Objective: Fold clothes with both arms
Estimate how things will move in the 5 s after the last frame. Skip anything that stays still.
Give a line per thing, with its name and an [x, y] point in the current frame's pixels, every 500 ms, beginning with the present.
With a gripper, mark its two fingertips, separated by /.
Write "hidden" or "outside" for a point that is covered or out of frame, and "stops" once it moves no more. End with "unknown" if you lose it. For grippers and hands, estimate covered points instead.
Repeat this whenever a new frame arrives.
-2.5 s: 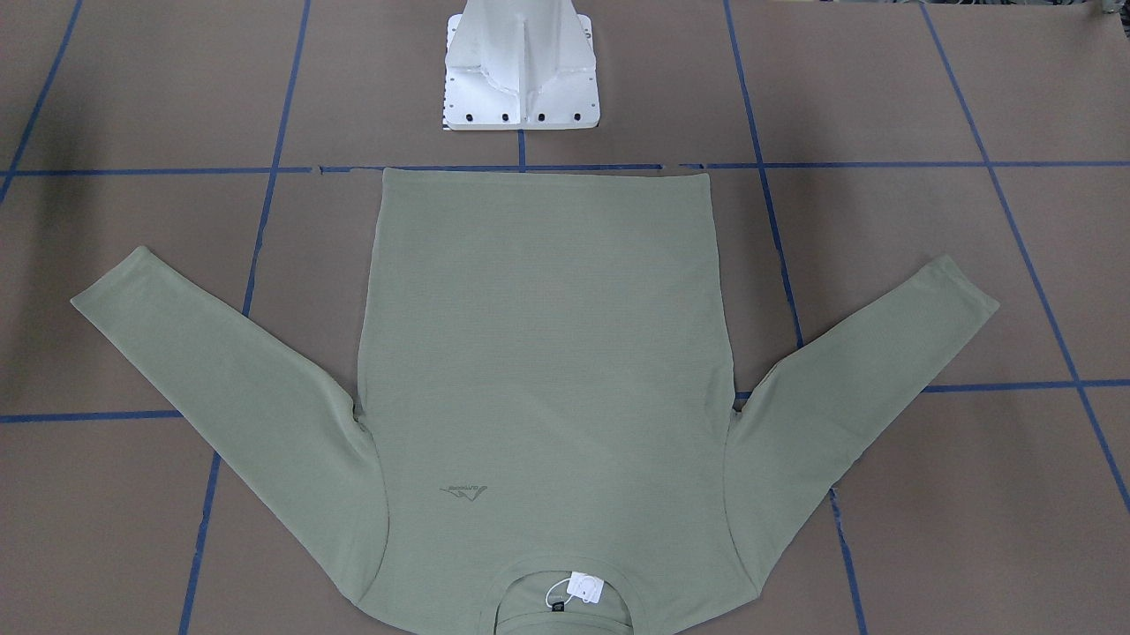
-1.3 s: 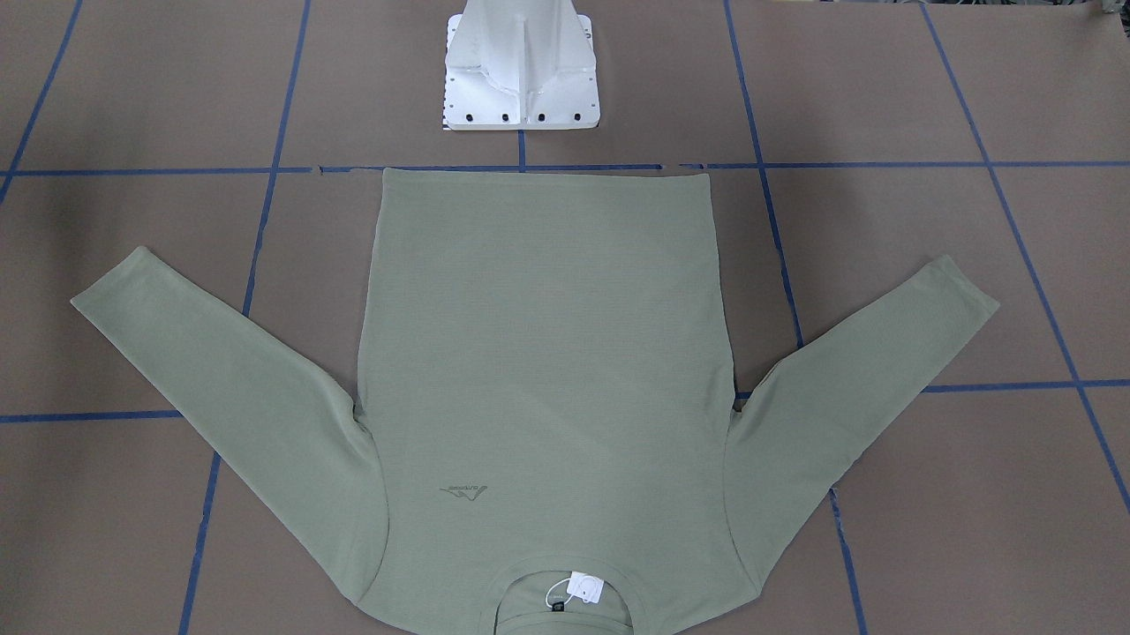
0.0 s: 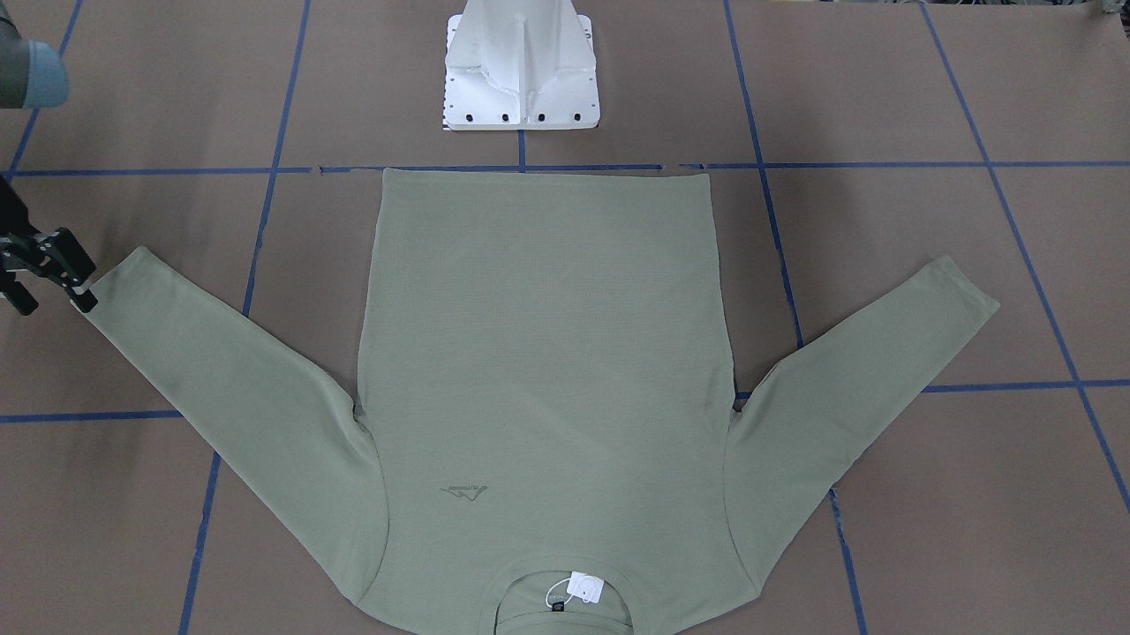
green long-sleeve shirt: [544, 411] [544, 411] [544, 411] [544, 411] [544, 411] [544, 411] [544, 411] [544, 411] [550, 412] [558, 413] [566, 414]
robot's right gripper: [90, 308]/[32, 312] [99, 298]/[53, 297] [96, 301]/[53, 299] [105, 309]/[63, 307] [112, 311]/[73, 311] [109, 310]/[74, 310] [91, 306]/[84, 306] [90, 297]/[89, 297] [69, 299]/[67, 299] [80, 344]/[78, 343] [168, 369]/[165, 368]

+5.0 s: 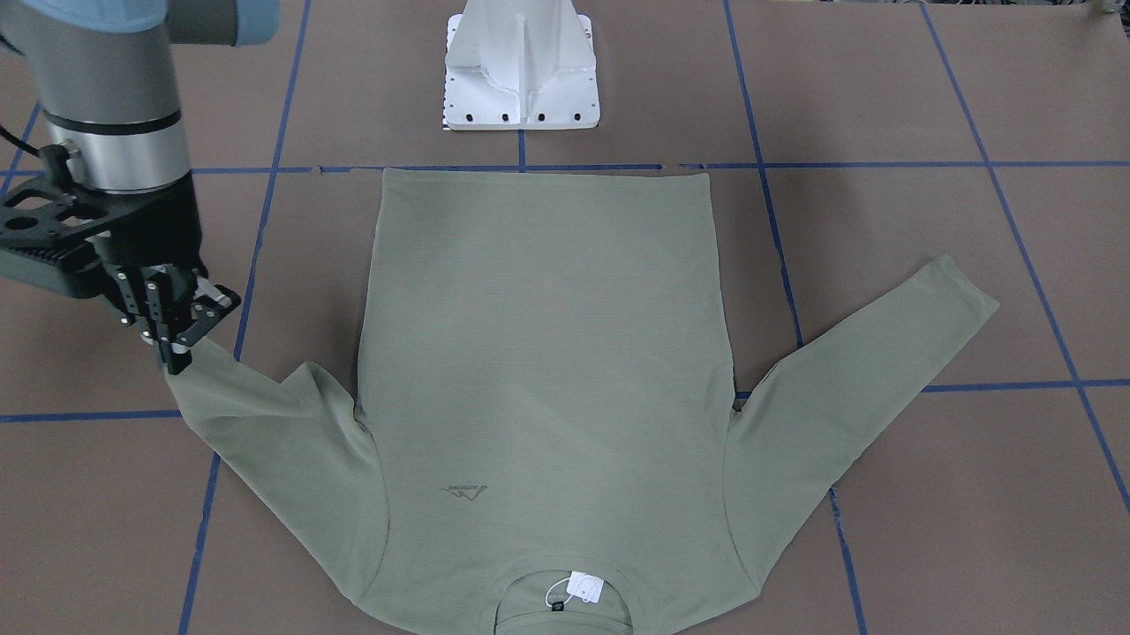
green long-sleeve shirt: [567, 415] [586, 413] [595, 412] stops
robot's left gripper: outside outside outside outside outside outside outside/[1119, 210] [1085, 250]/[1017, 228] [1031, 269]/[968, 248] [994, 269]/[936, 245] [966, 266]/[920, 245]
robot's right gripper: [179, 371]/[177, 370] [420, 433]/[417, 432] [605, 435]/[602, 434] [687, 408]/[685, 407] [759, 388]/[722, 381] [777, 393]/[684, 377] [562, 371]/[467, 369] [233, 328]/[133, 350] [30, 285]/outside [7, 276]/outside [5, 274]/outside

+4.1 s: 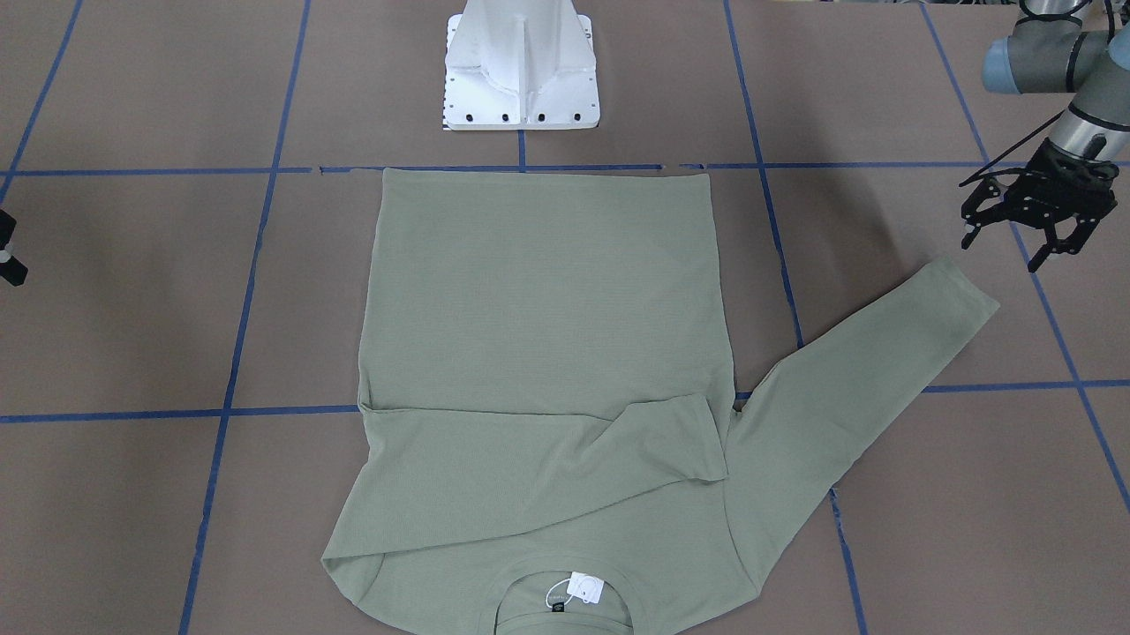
green long-sleeve shirt: [599, 411] [599, 411] [599, 411] [599, 411] [592, 412] [585, 413] [578, 414] [566, 413] [554, 411] stops
robot's left gripper: [1025, 270]/[963, 249] [991, 268]/[934, 244] [963, 267]/[921, 247] [957, 268]/[929, 256] [942, 268]/[942, 268] [924, 275]/[923, 275] [884, 350]/[883, 350] [774, 400]/[773, 399] [540, 456]/[539, 456] [434, 437]/[433, 437] [391, 409]/[362, 398]
robot's right gripper: [23, 282]/outside [7, 275]/outside [4, 274]/outside [5, 272]/outside [3, 268]/outside outside outside outside stops

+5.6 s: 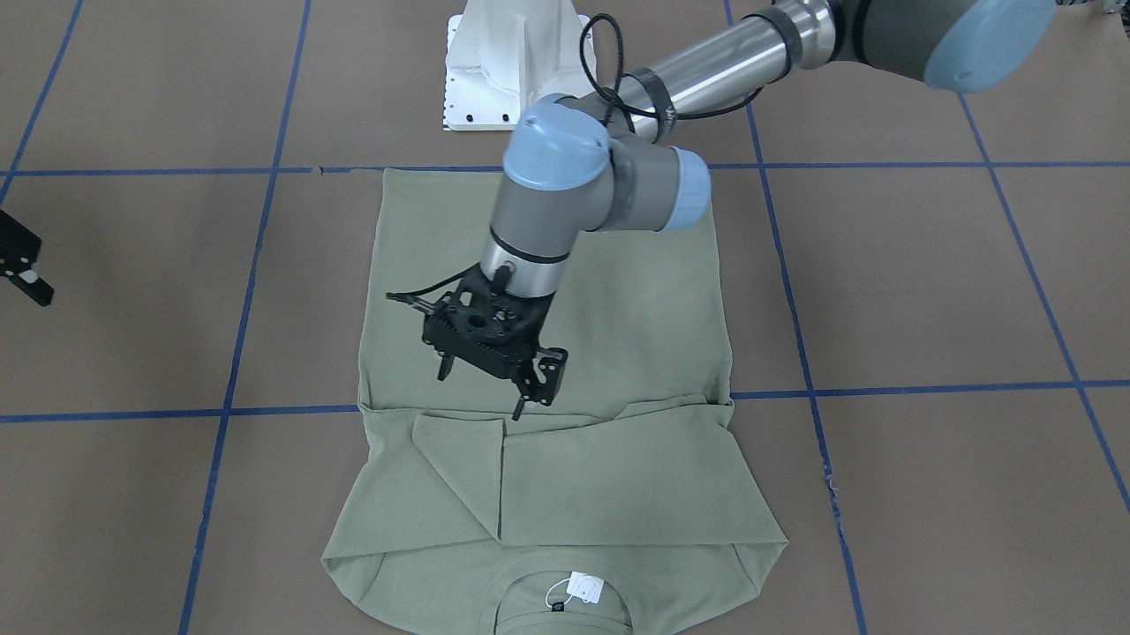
robot's left gripper: [512, 414]/[445, 378] [729, 396]/[652, 363] [921, 350]/[838, 311] [941, 341]/[857, 303] stops
robot's right gripper: [50, 301]/outside [310, 389]/[224, 414] [511, 434]/[434, 449] [532, 434]/[473, 451] [512, 433]/[472, 445] [508, 432]/[477, 441] [506, 430]/[482, 437] [493, 438]/[491, 438] [433, 489]/[431, 490] [383, 516]/[382, 516] [367, 524]/[363, 525]

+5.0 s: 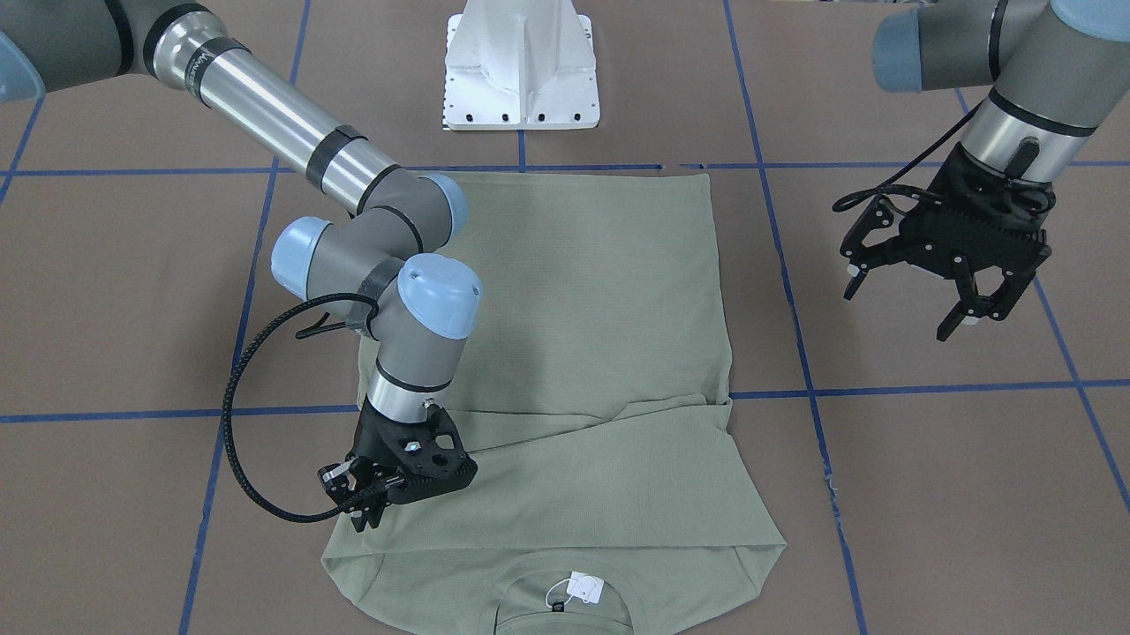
robot's left gripper: [936, 334]/[851, 297] [934, 326]/[848, 291] [947, 271]/[866, 245] [880, 224]/[817, 204] [761, 194]/[718, 187] [703, 172]/[682, 174] [705, 174]/[685, 176] [709, 180]/[689, 182] [709, 184]/[689, 186] [702, 185]/[693, 186] [689, 174]/[688, 174]
robot's right gripper: [368, 524]/[363, 526] [414, 500]/[365, 516] [435, 358]/[362, 369] [425, 212]/[362, 214] [422, 179]/[374, 180] [423, 174]/[382, 174] [422, 175]/[378, 175] [421, 176]/[376, 176] [422, 176]/[375, 176] [421, 178]/[374, 178] [416, 184]/[376, 181]

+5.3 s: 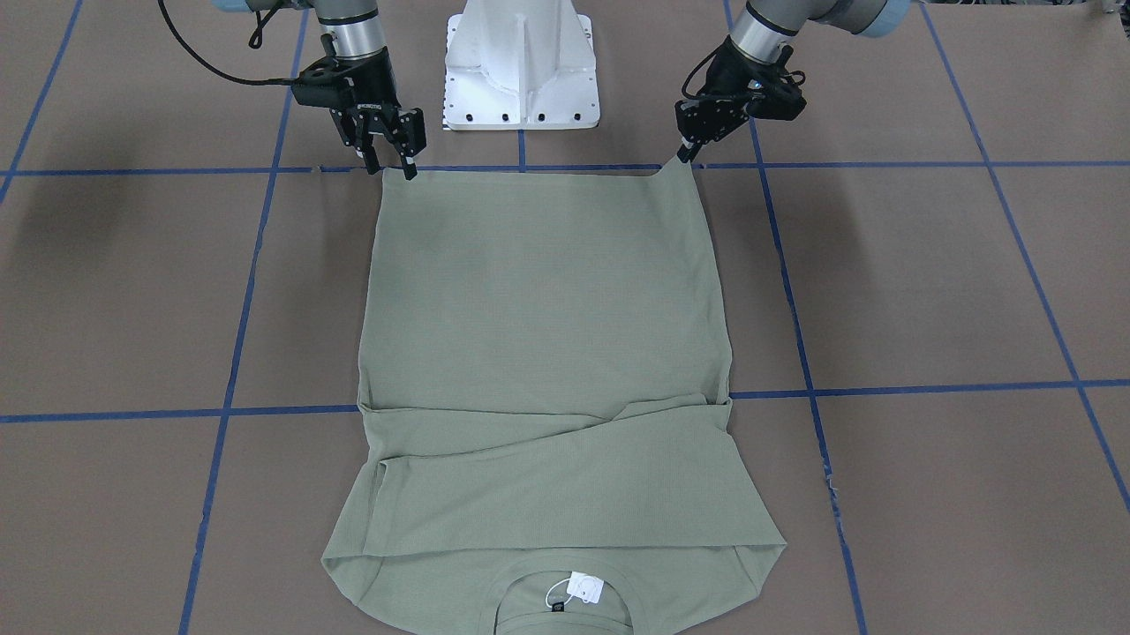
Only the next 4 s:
green long-sleeve shirt: [551, 409] [550, 409] [549, 408] [549, 407] [548, 405] [546, 399] [544, 340] [543, 298] [546, 349]
robot's left gripper: [682, 162]/[681, 162] [678, 155]/[676, 155] [676, 152]/[674, 152] [675, 151]/[674, 151] [674, 150]/[672, 150] [669, 137]/[668, 136] [677, 27]/[675, 26] [673, 44]/[672, 43] [719, 190]/[717, 190]
robot's right gripper: [411, 179]/[377, 174] [406, 173]/[374, 169] [404, 182]/[373, 177] [405, 180]/[377, 176] [399, 178]/[392, 177] [393, 163]/[392, 163] [363, 60]/[362, 60] [369, 69]/[368, 69] [362, 196]/[361, 196]

